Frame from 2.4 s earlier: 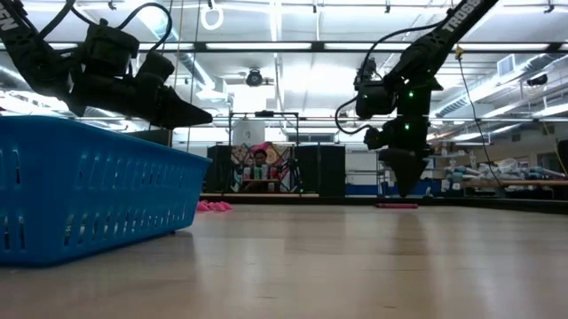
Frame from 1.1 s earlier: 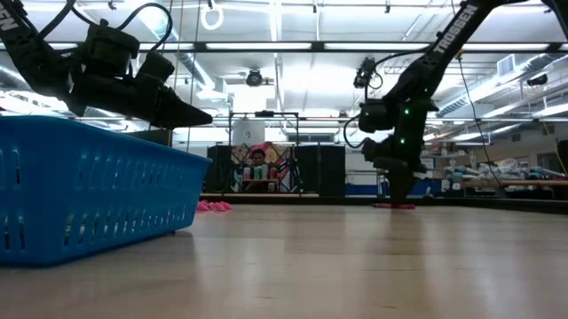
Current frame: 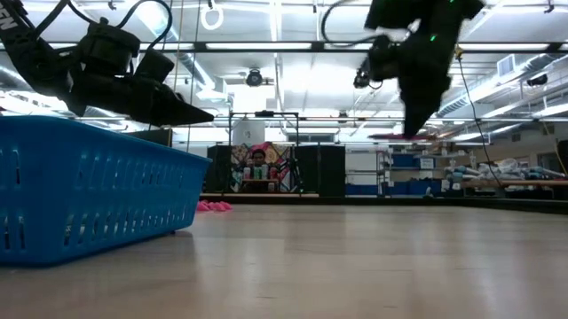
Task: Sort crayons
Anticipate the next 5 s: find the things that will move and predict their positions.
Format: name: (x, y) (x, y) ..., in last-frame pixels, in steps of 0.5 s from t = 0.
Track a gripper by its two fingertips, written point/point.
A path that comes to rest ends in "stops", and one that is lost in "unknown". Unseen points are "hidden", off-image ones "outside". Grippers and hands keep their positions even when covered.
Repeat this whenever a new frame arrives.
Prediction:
robot's left gripper: (213, 118)/(211, 117) (215, 111)/(213, 109) (216, 103)/(215, 100) (216, 104)/(215, 100) (216, 105)/(215, 101) (213, 93)/(213, 88) (198, 69)/(196, 60) (186, 65)/(183, 55) (170, 79)/(170, 72) (165, 112)/(167, 104) (161, 128)/(164, 120)
robot's right gripper: (403, 141)/(404, 142) (514, 96)/(513, 100) outside outside outside outside (426, 110)/(426, 119) (392, 87)/(391, 91) (403, 55)/(403, 58) (427, 63)/(427, 67) (429, 82)/(429, 82)

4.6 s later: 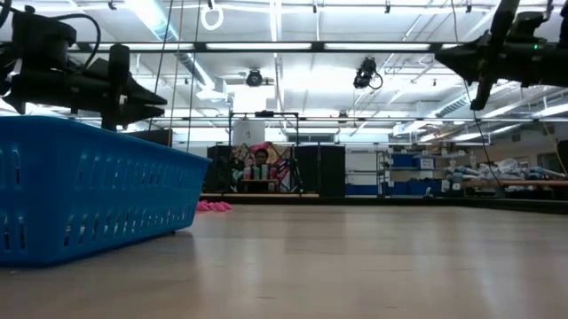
robot's left gripper: (164, 111)/(167, 103) (159, 134)/(163, 125) (153, 147)/(157, 142) stops
robot's right gripper: (431, 58)/(431, 61) (429, 83)/(429, 84) (428, 97)/(428, 98) (428, 97)/(428, 98) (428, 97)/(428, 98) (428, 97)/(428, 98) (428, 97)/(428, 98) (428, 97)/(428, 98) (459, 59)/(457, 60) outside (555, 23)/(551, 25)

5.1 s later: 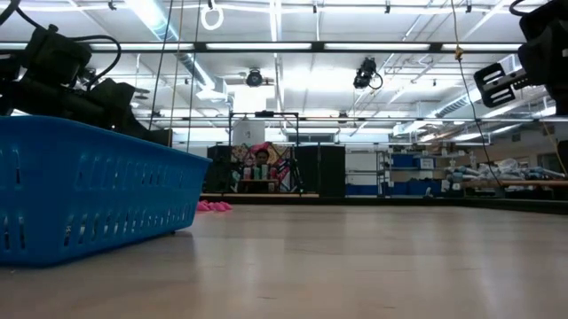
robot's right gripper: (555, 23)/(551, 25) (539, 28)/(536, 30) (430, 69)/(430, 70) (428, 78)/(428, 78) stops

